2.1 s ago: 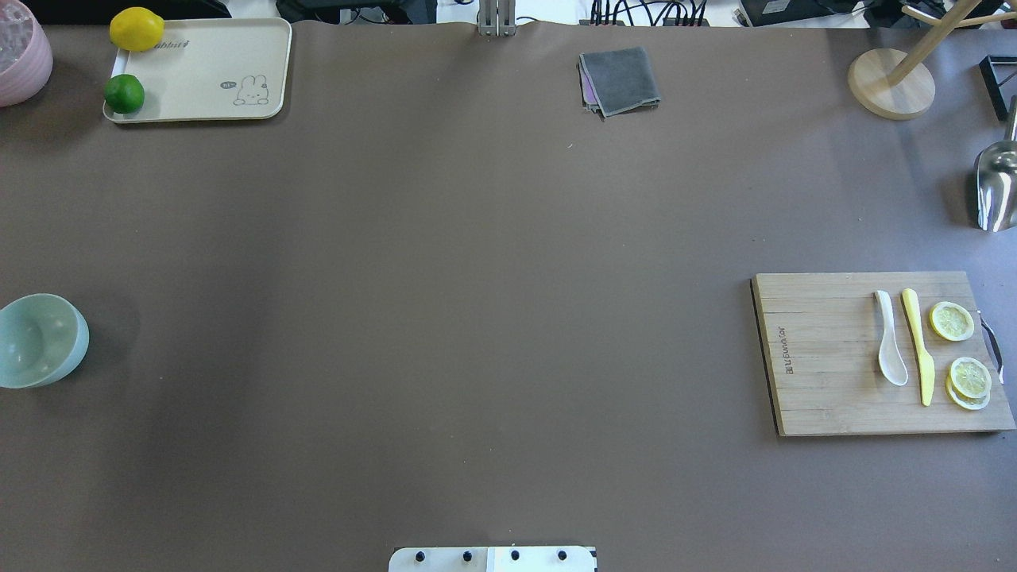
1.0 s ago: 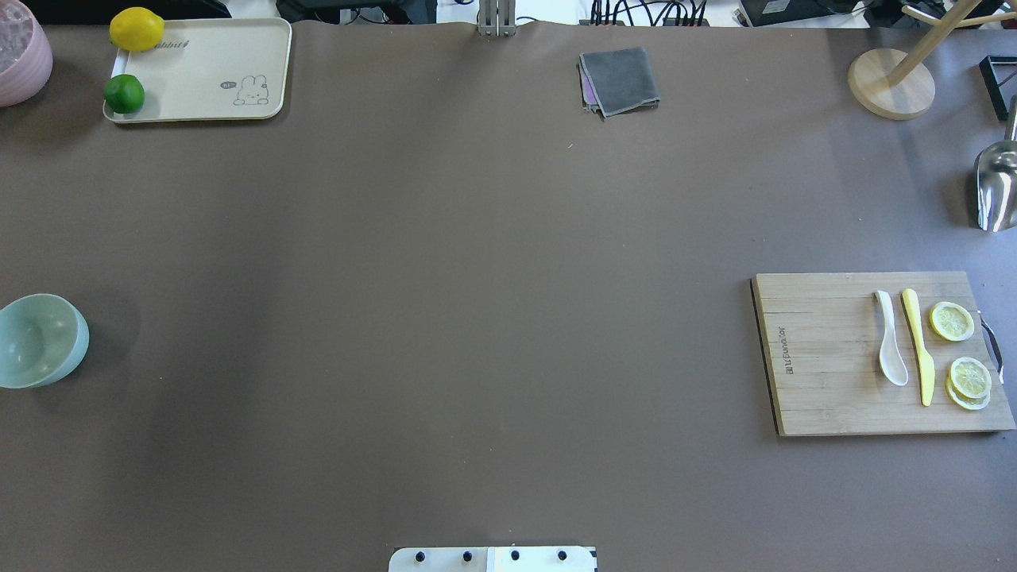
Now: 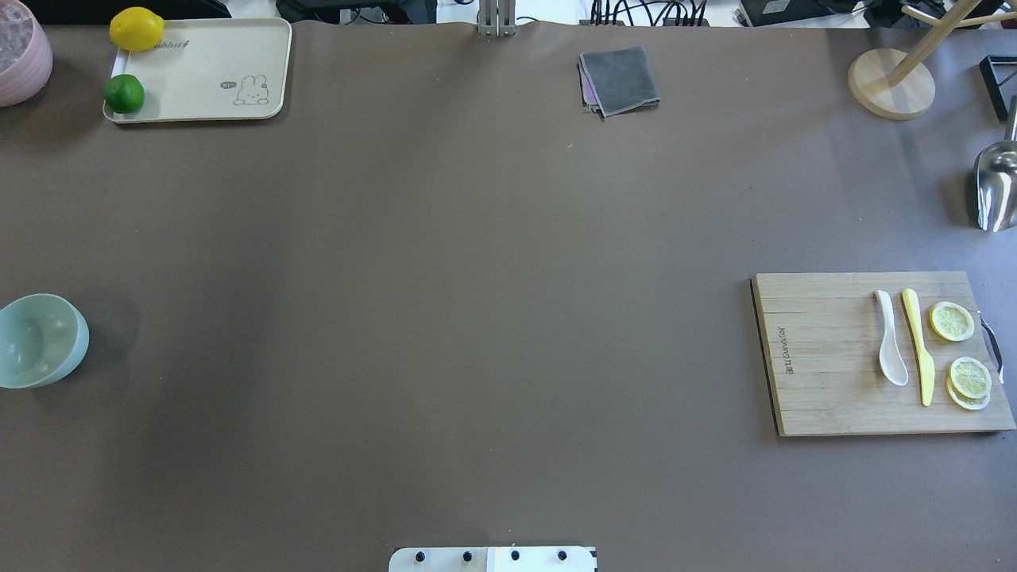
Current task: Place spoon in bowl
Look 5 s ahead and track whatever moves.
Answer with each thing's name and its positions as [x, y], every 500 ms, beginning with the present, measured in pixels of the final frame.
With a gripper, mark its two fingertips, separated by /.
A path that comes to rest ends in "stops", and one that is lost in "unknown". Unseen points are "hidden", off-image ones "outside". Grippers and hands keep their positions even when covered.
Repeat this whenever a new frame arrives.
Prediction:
robot's left gripper: outside outside outside outside outside outside outside outside/[17, 274] outside/[10, 323] outside/[7, 332] outside/[17, 325]

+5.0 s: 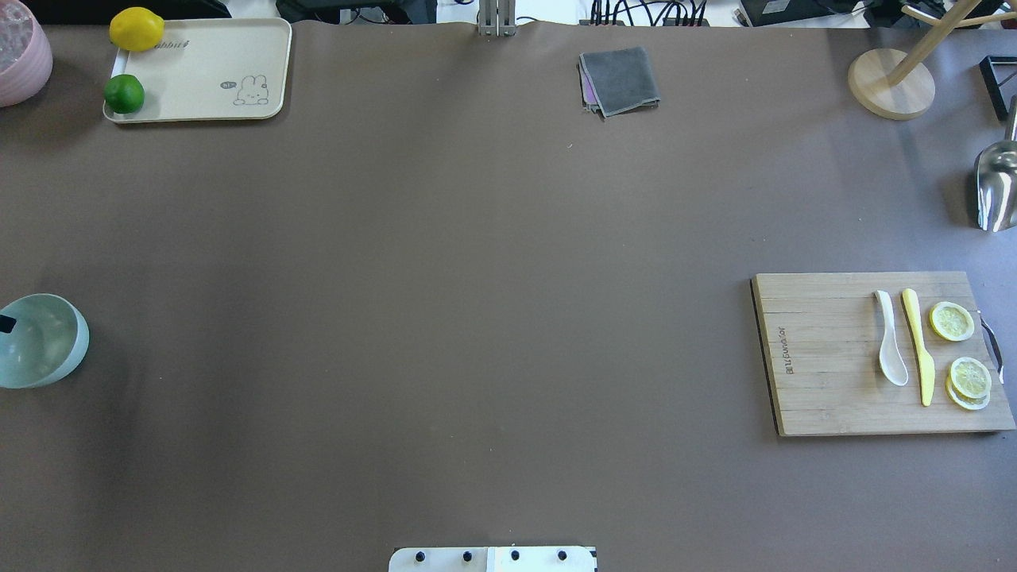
pale green bowl: [40, 340] [48, 337] [91, 307] [160, 256] [378, 207] [475, 235] [488, 261] [496, 278] stops
robot's left gripper: outside/[17, 325] [14, 328]/[16, 329] [37, 325]/[38, 325] [146, 253]/[147, 253] [343, 212]/[346, 212] [429, 242]/[432, 242] [445, 283]/[448, 283] [417, 268]/[461, 268] [373, 232]/[433, 228] [354, 204]/[414, 202] [352, 201]/[412, 200]
robot's right gripper: outside outside outside outside outside outside [956, 214]/outside [932, 235]/[993, 230] [908, 246]/[970, 240] [871, 264]/[930, 265] [871, 289]/[912, 291]

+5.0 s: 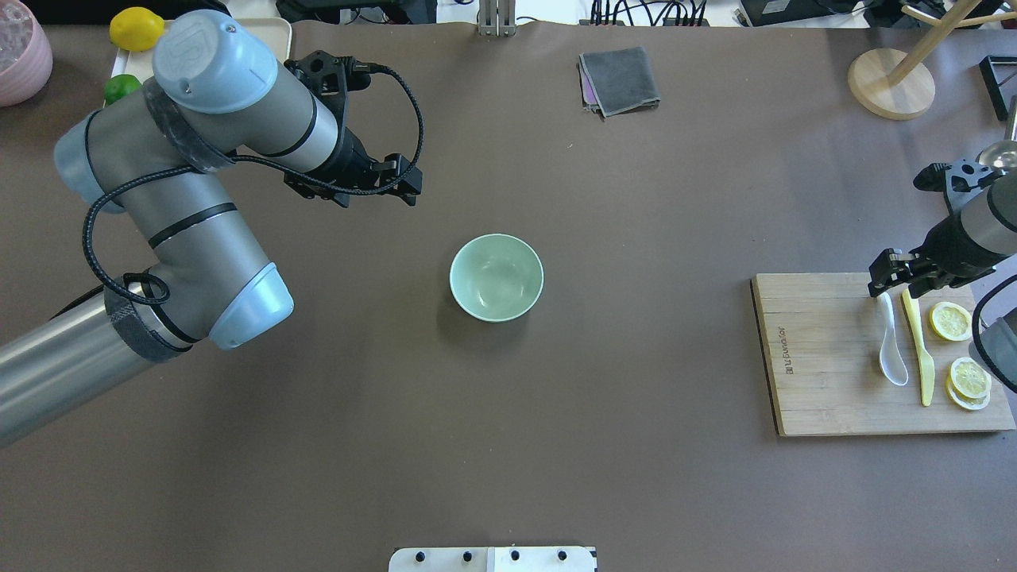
white soup spoon: [890, 342] [890, 342] [890, 342] [847, 322] [792, 296] [737, 271] [611, 236] [536, 230] [499, 241] [489, 277] [496, 267]
robot's left gripper: [352, 201]/[412, 200] [350, 200]/[411, 200] [348, 198]/[409, 197] [347, 196]/[407, 195] [335, 185]/[396, 184] [191, 129]/[251, 134] [29, 88]/[97, 85] outside/[25, 97] outside stops
robot's right gripper: [871, 289]/[912, 291] [865, 306]/[903, 305] [869, 317]/[906, 316] [881, 321]/[890, 321] [872, 302]/[878, 302] [764, 242]/[770, 243] [606, 190]/[612, 191] [519, 191]/[525, 191] [494, 218]/[499, 217] [488, 244]/[494, 244] [474, 220]/[513, 219]

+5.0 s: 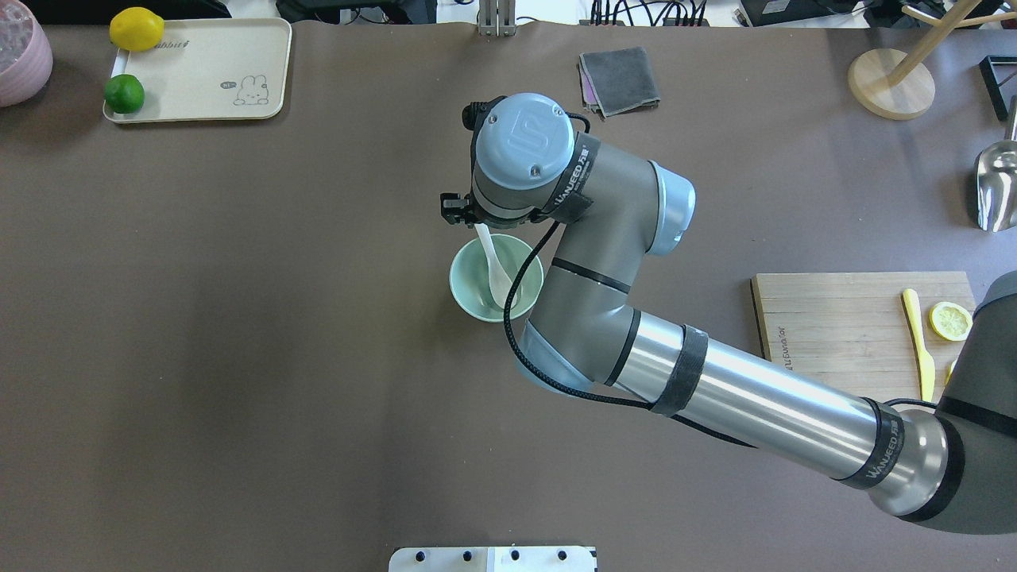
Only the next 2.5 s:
robot's right gripper: [474, 220]/[513, 219] [616, 163]/[679, 157] [869, 170]/[929, 159] outside outside outside

